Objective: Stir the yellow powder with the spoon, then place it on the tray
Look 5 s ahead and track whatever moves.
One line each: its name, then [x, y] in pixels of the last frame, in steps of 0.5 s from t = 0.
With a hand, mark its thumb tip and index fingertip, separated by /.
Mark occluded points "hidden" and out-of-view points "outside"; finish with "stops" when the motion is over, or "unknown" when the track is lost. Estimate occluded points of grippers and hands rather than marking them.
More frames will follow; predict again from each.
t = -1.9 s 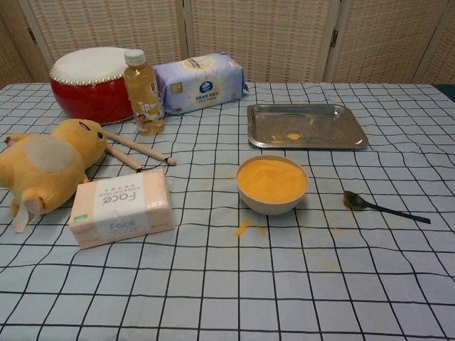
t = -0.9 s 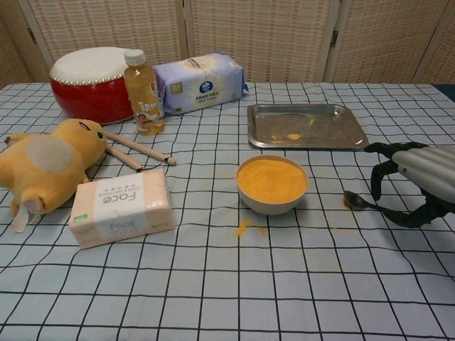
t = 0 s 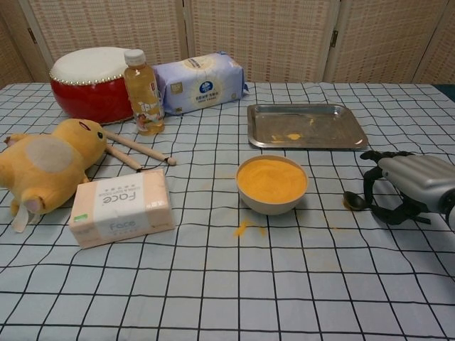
black spoon: [382, 209] [384, 210] [387, 210] [377, 173] [294, 163] [282, 171] stops
five-fingered robot hand: [371, 207]/[369, 202] [372, 210]/[370, 205] [376, 212]/[374, 207] [365, 174]/[363, 170] [287, 164]/[284, 161] [289, 164]/[276, 147] [319, 154]/[311, 146] [316, 160]/[311, 156] [316, 160]/[311, 158] [316, 161]/[313, 160] [318, 163]/[315, 161]

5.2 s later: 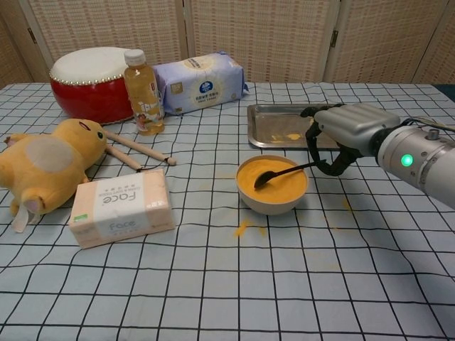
black spoon: [286, 172] [284, 153] [281, 163] [289, 164] [285, 158] [287, 164] [298, 163] [297, 169] [294, 164] [299, 177] [282, 158]
five-fingered robot hand: [319, 164]/[316, 162] [319, 148]/[316, 144] [314, 151]/[312, 148] [323, 150]/[320, 146] [319, 147]/[315, 143] [322, 153]/[319, 149] [333, 151]/[330, 148] [329, 157]/[326, 154] [326, 153]/[323, 149] [331, 166]/[328, 162] [315, 149]/[312, 145]

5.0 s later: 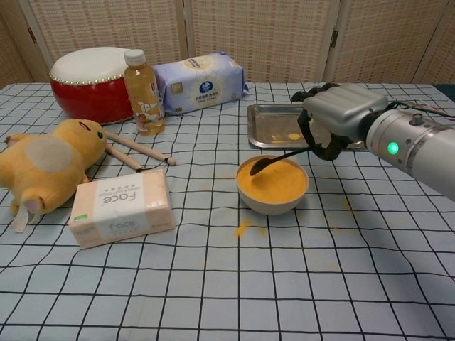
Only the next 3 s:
black spoon: [282, 158] [278, 162] [292, 166] [304, 130] [305, 124] [292, 137] [292, 137]
five-fingered robot hand: [315, 149]/[312, 145] [310, 154]/[307, 150] [325, 155]/[321, 151] [338, 123]/[335, 119] [335, 121]/[334, 116] [331, 130]/[335, 108] [374, 131]/[367, 71]

